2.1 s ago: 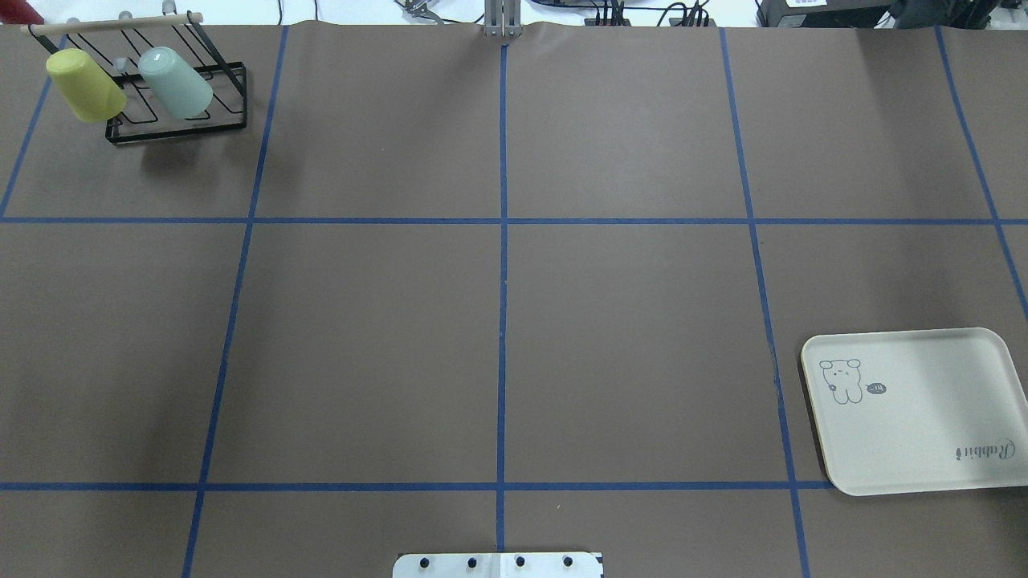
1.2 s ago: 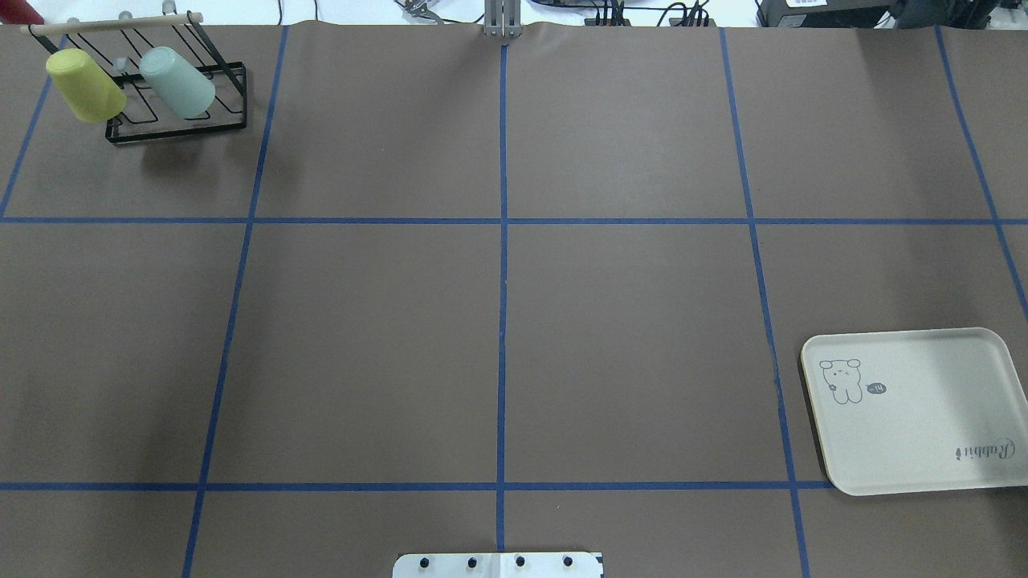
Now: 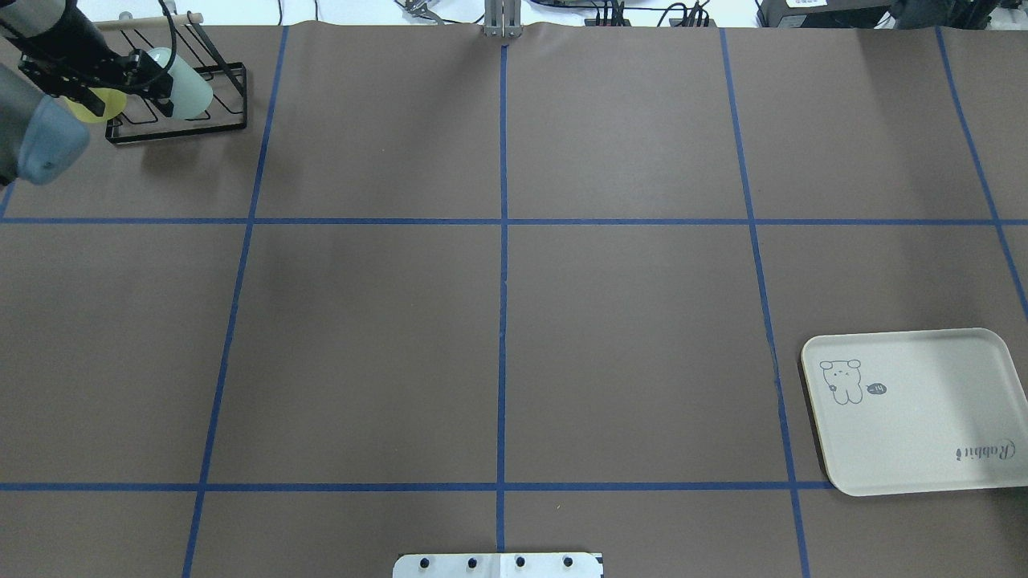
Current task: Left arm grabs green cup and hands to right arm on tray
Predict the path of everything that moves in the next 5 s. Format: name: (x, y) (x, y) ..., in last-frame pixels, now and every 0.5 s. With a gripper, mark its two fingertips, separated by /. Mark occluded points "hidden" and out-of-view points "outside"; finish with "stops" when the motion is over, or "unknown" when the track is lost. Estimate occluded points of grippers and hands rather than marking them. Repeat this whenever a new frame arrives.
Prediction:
pale green cup: (177, 82) (177, 82) (177, 82) (177, 82) (177, 82) (177, 82) (179, 81) (180, 76) (162, 56) (145, 35) (197, 47)
robot's left gripper: (101, 113)/(165, 114) (134, 102)/(196, 102) (139, 93)/(200, 93) (134, 91)/(194, 89) (140, 79)/(200, 75) (141, 77)/(200, 73) (143, 74)/(198, 70) (144, 68)/(188, 64) (117, 26)/(161, 22) (96, 11)/(145, 6) (132, 30)/(181, 16)
robot's right gripper: outside outside outside outside outside outside outside outside outside outside (1003, 230)/outside

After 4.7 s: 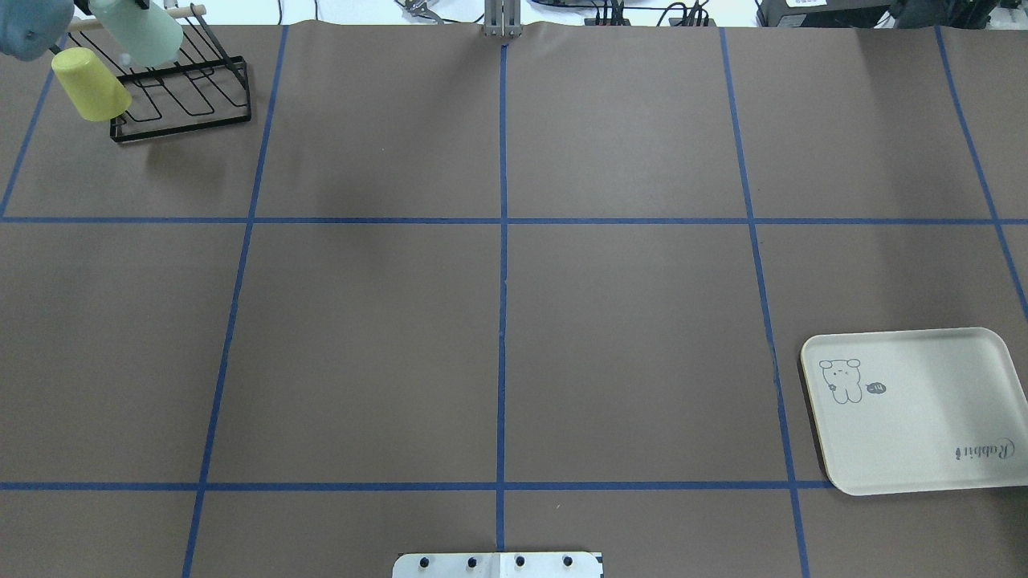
pale green cup: (138, 27) (231, 59) (324, 90) (416, 121) (488, 146) (541, 161) (556, 153) (571, 144) (591, 159) (610, 179) (621, 192)
robot's left gripper: (97, 14)/(147, 8) (170, 49)/(219, 29) (300, 105)/(346, 71) (373, 134)/(413, 85) (429, 175)/(466, 117) (498, 192)/(523, 121) (501, 186)/(520, 108) (522, 182)/(539, 102) (543, 199)/(560, 119) (562, 223)/(581, 144) (572, 231)/(591, 153)
robot's right gripper: outside (961, 200)/(1013, 200) (817, 157)/(867, 170) (745, 166)/(782, 197) (687, 202)/(715, 243) (648, 215)/(663, 267) (653, 199)/(649, 268) (645, 187)/(632, 263) (631, 181)/(617, 253) (626, 186)/(612, 244) (614, 213)/(612, 222)

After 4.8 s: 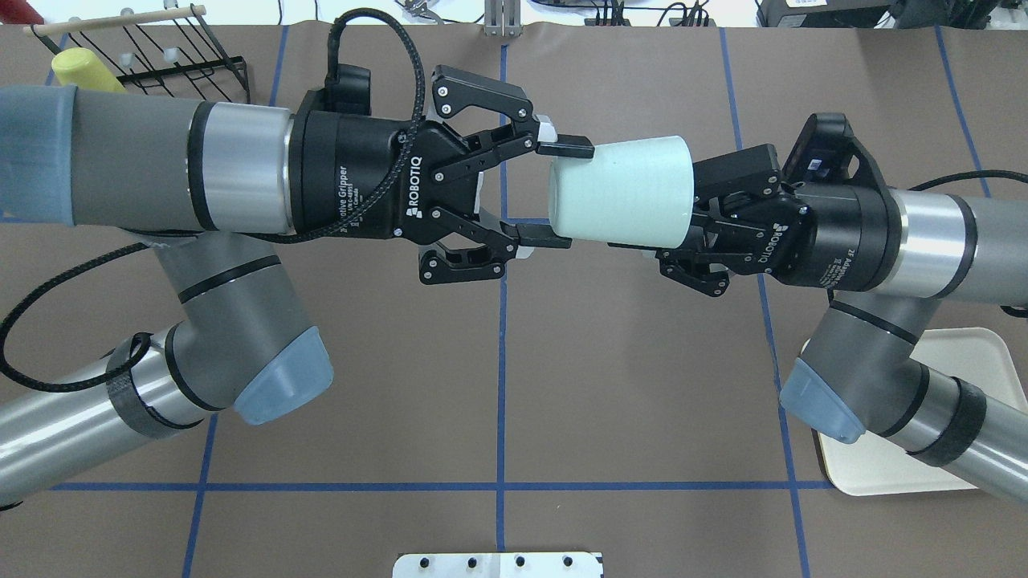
pale green cup: (622, 193) (619, 190) (648, 209) (767, 284) (861, 301) (953, 316) (973, 328) (954, 348) (946, 362) (950, 370) (955, 377)
robot's left gripper: (571, 231)/(590, 153) (561, 244)/(587, 133) (540, 226)/(566, 117) (511, 220)/(546, 134) (503, 220)/(541, 141) (499, 222)/(538, 143) (495, 223)/(533, 144) (489, 226)/(527, 147) stops
robot's right gripper: (617, 203)/(610, 230) (616, 217)/(615, 221) (644, 238)/(643, 241) (767, 297)/(767, 299) (913, 304)/(914, 305) (976, 325)/(977, 326) (984, 336)/(985, 337) (959, 358)/(961, 358) (944, 351)/(946, 351) (957, 355)/(959, 355) (966, 376)/(968, 376)

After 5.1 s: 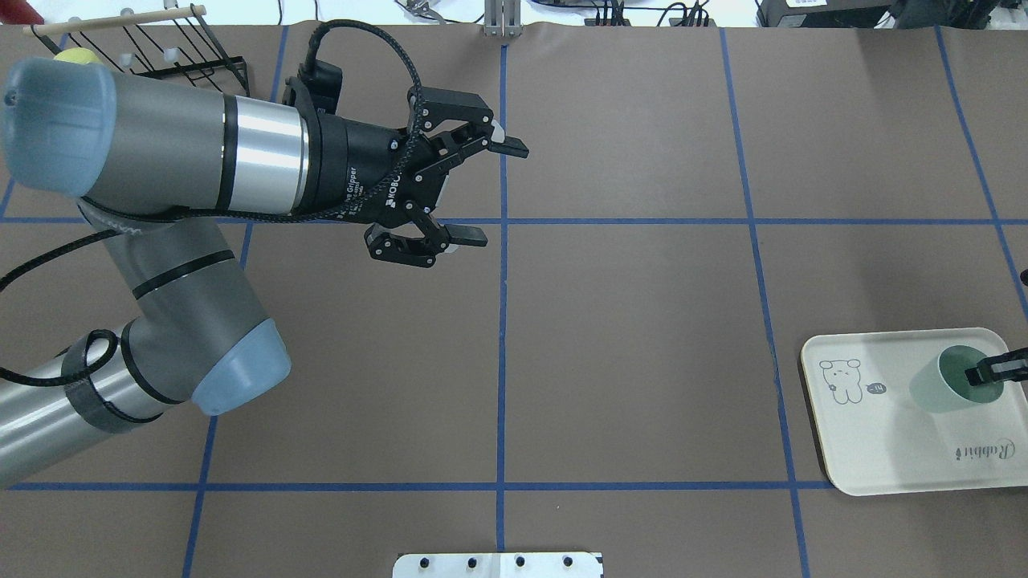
robot's left gripper: (486, 233)/(522, 153) (485, 233)/(522, 153) (485, 233)/(522, 153) (484, 233)/(521, 153) (440, 217)/(482, 142) (234, 156)/(279, 109) (26, 110)/(83, 94) outside outside outside outside
robot's right gripper: (964, 378)/(967, 378) (959, 378)/(961, 377) (959, 380)/(961, 379) (949, 379)/(972, 375) (975, 349)/outside (1026, 309)/outside outside outside outside outside outside

